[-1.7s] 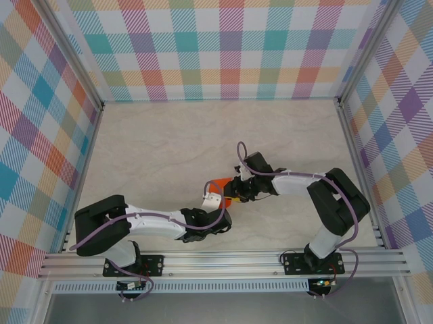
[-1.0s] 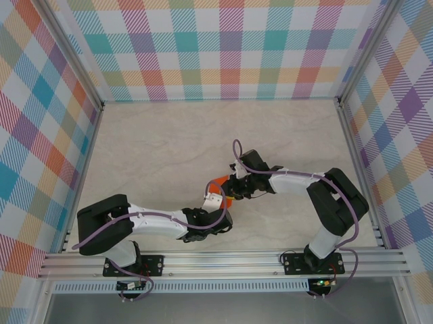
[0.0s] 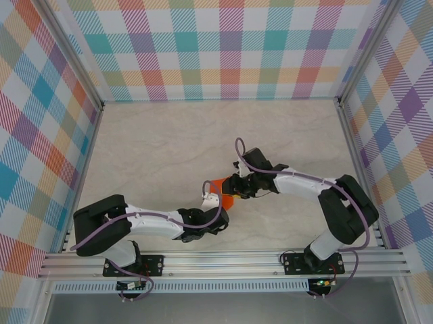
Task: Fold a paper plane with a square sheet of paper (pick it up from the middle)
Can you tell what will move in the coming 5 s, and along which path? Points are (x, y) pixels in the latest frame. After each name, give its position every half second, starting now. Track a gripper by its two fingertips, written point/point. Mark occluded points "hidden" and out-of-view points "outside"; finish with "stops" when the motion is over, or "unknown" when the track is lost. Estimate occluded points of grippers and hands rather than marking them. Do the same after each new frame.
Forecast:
robot's left gripper: (212, 215)/(212, 215) (214, 214)/(214, 215) (214, 214)/(214, 214) (215, 213)/(215, 213) (214, 213)/(216, 213) (210, 214)/(214, 215) (212, 215)/(215, 215) (214, 213)/(216, 213) (216, 215)/(216, 215) (211, 214)/(215, 214) (195, 208)/(202, 208)
robot's right gripper: (221, 193)/(228, 195) (227, 194)/(233, 195) (220, 200)/(222, 201) (213, 197)/(215, 198) (211, 196)/(213, 196) (211, 197)/(213, 197) (212, 197)/(213, 197) (212, 197)/(213, 197) (212, 198)/(214, 199) stops

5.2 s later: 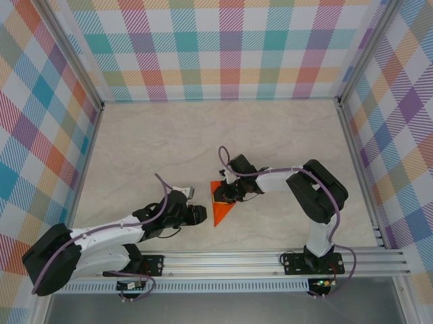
robot's left gripper: (199, 213)/(206, 212) (214, 211)/(220, 211) (216, 211)/(216, 211) (212, 211)/(212, 211) (211, 211)/(211, 211) (209, 211)/(209, 211) (210, 213)/(210, 213) (212, 212)/(213, 212) (209, 215)/(211, 214) (201, 213)/(207, 213) (205, 214)/(210, 214)
robot's right gripper: (213, 201)/(215, 202) (213, 201)/(215, 202) (213, 201)/(215, 202) (215, 191)/(218, 191) (221, 199)/(223, 199) (226, 205)/(227, 205) (224, 200)/(226, 200) (215, 198)/(216, 199) stops

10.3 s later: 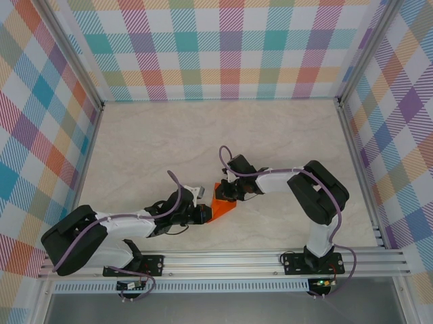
robot's left gripper: (212, 214)/(213, 214) (212, 213)/(214, 214) (203, 211)/(210, 211) (213, 210)/(219, 210) (215, 214)/(220, 213) (211, 219)/(216, 218) (213, 226)/(218, 225) (208, 217)/(213, 216) (215, 210)/(220, 209) (215, 216)/(220, 214) (216, 220)/(220, 219)

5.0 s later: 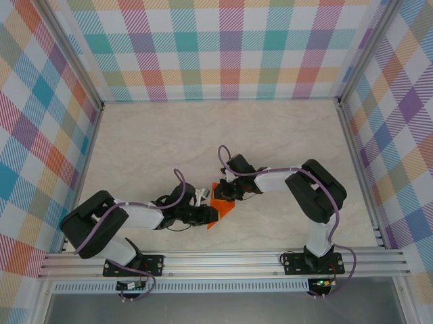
robot's left gripper: (216, 220)/(220, 219) (214, 226)/(217, 225) (205, 226)/(209, 226) (210, 210)/(214, 209) (214, 212)/(216, 212) stops
robot's right gripper: (214, 199)/(216, 199) (214, 199)/(215, 199) (214, 199)/(215, 199) (214, 199)/(215, 199) (214, 199)/(215, 199) (217, 197)/(219, 197) (216, 204)/(216, 204) (217, 203)/(217, 203) (220, 198)/(220, 198) (223, 193)/(224, 193) (226, 189)/(227, 189)

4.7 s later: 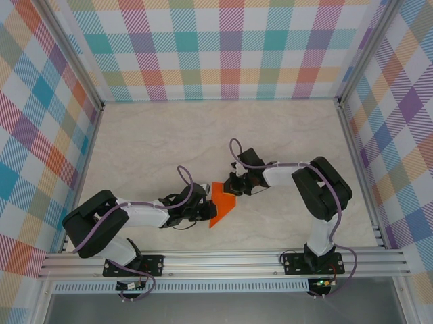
robot's right gripper: (224, 191)/(224, 192) (228, 187)/(228, 187) (232, 180)/(232, 180) (234, 177)/(234, 177) (218, 203)/(218, 203) (216, 206)/(216, 206) (216, 209)/(216, 209) (218, 204)/(218, 204) (221, 198)/(221, 198) stops

